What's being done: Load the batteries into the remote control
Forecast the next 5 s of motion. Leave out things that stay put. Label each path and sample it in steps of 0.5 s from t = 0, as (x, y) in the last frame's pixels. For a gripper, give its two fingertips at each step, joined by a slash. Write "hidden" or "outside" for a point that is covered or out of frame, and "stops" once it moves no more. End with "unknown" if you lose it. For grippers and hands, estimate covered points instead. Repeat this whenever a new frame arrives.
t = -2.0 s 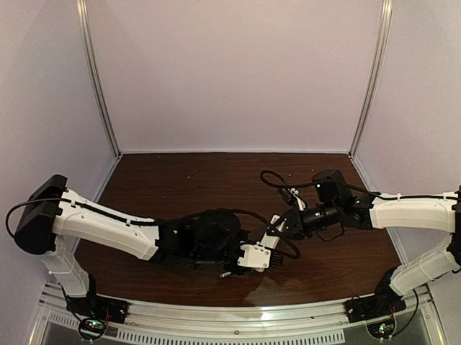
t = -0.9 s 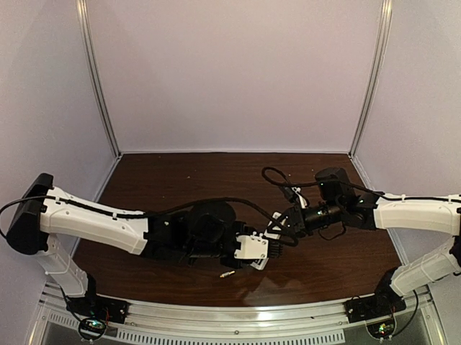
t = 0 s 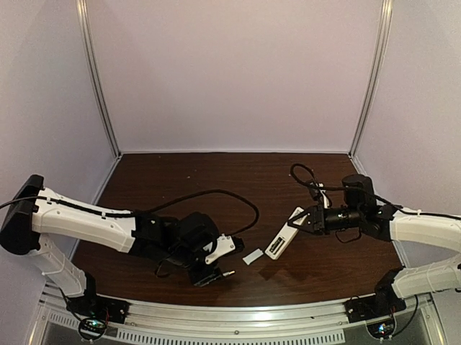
white remote control: (285, 234) (285, 232) (286, 234) (287, 235) (286, 235) (283, 236) (281, 235) (278, 235) (277, 235) stops
small cylindrical battery: (227, 274) (227, 274) (227, 274) (228, 274) (232, 272) (245, 254) (253, 249) (261, 244) stops
robot's left gripper: (216, 263)/(222, 278) (216, 273)/(220, 282) (218, 277)/(218, 277) (220, 272)/(223, 282) (226, 275)/(227, 277) (246, 248)/(248, 251) (256, 248)/(257, 250) (256, 250)/(258, 252) (255, 250)/(257, 252) (259, 247)/(260, 249) (258, 248)/(260, 250)
robot's right gripper: (289, 223)/(290, 224) (290, 222)/(291, 224) (291, 223)/(292, 225) (291, 224)/(292, 226) (291, 224)/(292, 226) (286, 225)/(287, 228) (282, 224)/(283, 226) (281, 224)/(281, 226) (279, 225)/(281, 227) stops

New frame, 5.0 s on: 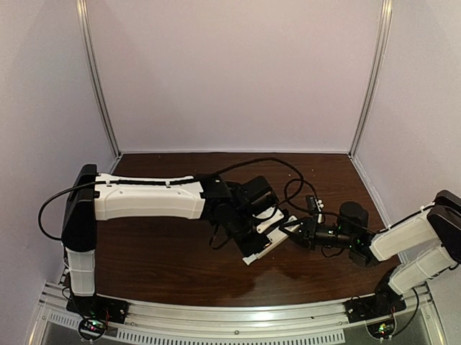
white remote control: (275, 237) (275, 238) (275, 238) (274, 241) (274, 238) (272, 240) (272, 241) (271, 241) (270, 241) (269, 241) (266, 242)
small cylindrical battery: (264, 246) (264, 246) (264, 246) (262, 248) (262, 246) (261, 249) (260, 251) (260, 252) (259, 252) stops
robot's left gripper: (259, 248)/(260, 250) (257, 247)/(261, 251) (257, 242)/(263, 251) (240, 213)/(249, 232) (235, 226)/(240, 259) (249, 236)/(252, 263) (250, 239)/(253, 263) (251, 241)/(254, 261) (253, 243)/(255, 267) (251, 240)/(254, 262) (238, 239)/(238, 256)
robot's right gripper: (280, 227)/(281, 230) (280, 228)/(281, 231) (280, 227)/(281, 230) (278, 231)/(279, 234) (279, 226)/(278, 229) (275, 228)/(275, 231) (275, 230)/(274, 232) (274, 230)/(273, 232) (273, 230)/(272, 232) stops

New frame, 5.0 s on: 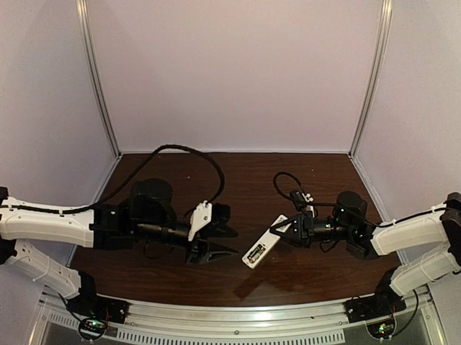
white remote control: (267, 241) (264, 248) (262, 252) (261, 252) (261, 253) (261, 254) (260, 254) (260, 240) (261, 207) (270, 204) (299, 186)
small cylindrical battery: (255, 252) hidden hidden hidden hidden hidden hidden hidden (256, 218) (254, 233) (254, 235)
robot's left gripper: (237, 236)/(237, 253) (248, 265)/(245, 274) (248, 267)/(246, 274) (249, 273)/(247, 279) (249, 272)/(248, 275) (250, 264)/(246, 278) (253, 258)/(247, 279) (246, 246)/(244, 269) (210, 222)/(222, 240) (209, 225)/(221, 241) (238, 215)/(246, 223)
robot's right gripper: (270, 230)/(270, 233) (266, 236)/(266, 239) (263, 240)/(264, 242) (263, 240)/(263, 243) (262, 242)/(263, 244) (262, 242)/(262, 244) (261, 242)/(262, 245) (255, 220)/(258, 221) (258, 202)/(263, 200) (261, 200)/(266, 197) (302, 177)/(307, 176)

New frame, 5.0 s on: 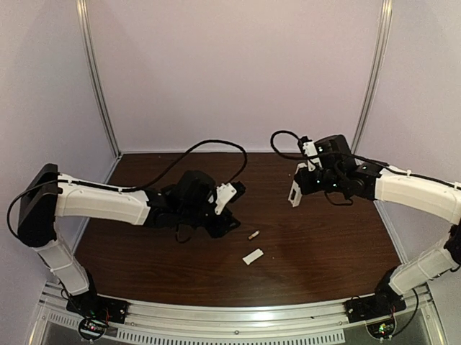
white remote control: (298, 185) (311, 197) (308, 198) (311, 207) (328, 205) (335, 205) (337, 206) (338, 206) (336, 207) stops
small cylindrical battery: (254, 235) hidden (244, 234) (268, 252) (288, 268) (302, 280) hidden (312, 279) (291, 302) (275, 310) hidden
robot's left gripper: (231, 216)/(239, 225) (254, 231)/(259, 237) (247, 230)/(248, 231) (221, 228)/(223, 228) (275, 232)/(289, 244) (287, 262)/(297, 281) (309, 270)/(320, 294) (309, 280)/(313, 289) (280, 264)/(284, 271) (269, 281)/(274, 298) (270, 294)/(275, 310)
robot's right gripper: (295, 179)/(300, 177) (312, 189)/(316, 189) (309, 190)/(313, 190) (307, 193)/(311, 193) (332, 194)/(336, 195) (336, 196)/(340, 198) (339, 198)/(343, 199) (340, 198)/(344, 199) (338, 198)/(341, 200) stops

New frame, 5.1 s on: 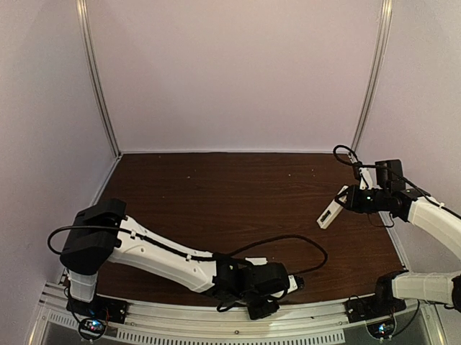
white remote control: (333, 207) (333, 207) (333, 207) (332, 208) (325, 212) (316, 213) (297, 224) (282, 233) (274, 235) (273, 237) (270, 243)
small cylindrical battery: hidden hidden hidden (244, 300) (245, 300) hidden (260, 249) (264, 242) (261, 244) (260, 246) (258, 251)
robot's left gripper: (270, 297)/(274, 308) (262, 293)/(266, 304) (242, 289)/(249, 305) (232, 280)/(241, 296) (240, 293)/(245, 306) (243, 295)/(244, 297) (257, 252)/(258, 254) (257, 246)/(259, 248) (254, 248)/(255, 250) (252, 248)/(254, 251) (249, 245)/(257, 255)
robot's right gripper: (336, 199)/(340, 200) (336, 199)/(340, 200) (335, 199)/(339, 200) (335, 199)/(339, 200) (327, 204)/(330, 205) (319, 204)/(321, 206) (301, 216)/(302, 218) (285, 222)/(285, 224) (277, 226)/(277, 228) (276, 228)/(276, 231) (275, 233)/(275, 236)

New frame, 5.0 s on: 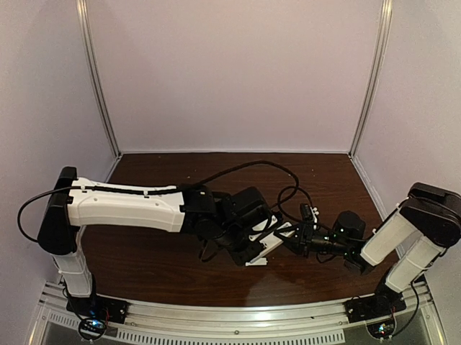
white remote control: (270, 243) (269, 246) (266, 252) (263, 254) (262, 254) (260, 254) (256, 252) (256, 256) (254, 258) stops
small cylindrical battery: (258, 251) (256, 253) (253, 260) (252, 262) (250, 263) (248, 264) (245, 262) hidden hidden hidden hidden
robot's left gripper: (249, 245)/(257, 255) (228, 220)/(243, 249) (234, 239)/(242, 267) (236, 245)/(243, 271) (237, 249)/(243, 273) (238, 250)/(243, 275) (232, 241)/(229, 266) (241, 266)/(235, 280) (243, 274)/(238, 284) (243, 277)/(239, 285) (244, 278)/(241, 284)
robot's right gripper: (275, 233)/(275, 236) (274, 235)/(274, 238) (270, 241)/(270, 245) (267, 242)/(267, 245) (264, 243)/(264, 246) (263, 244)/(263, 247) (261, 238)/(260, 241) (258, 244)/(258, 246) (257, 247)/(257, 250) stops

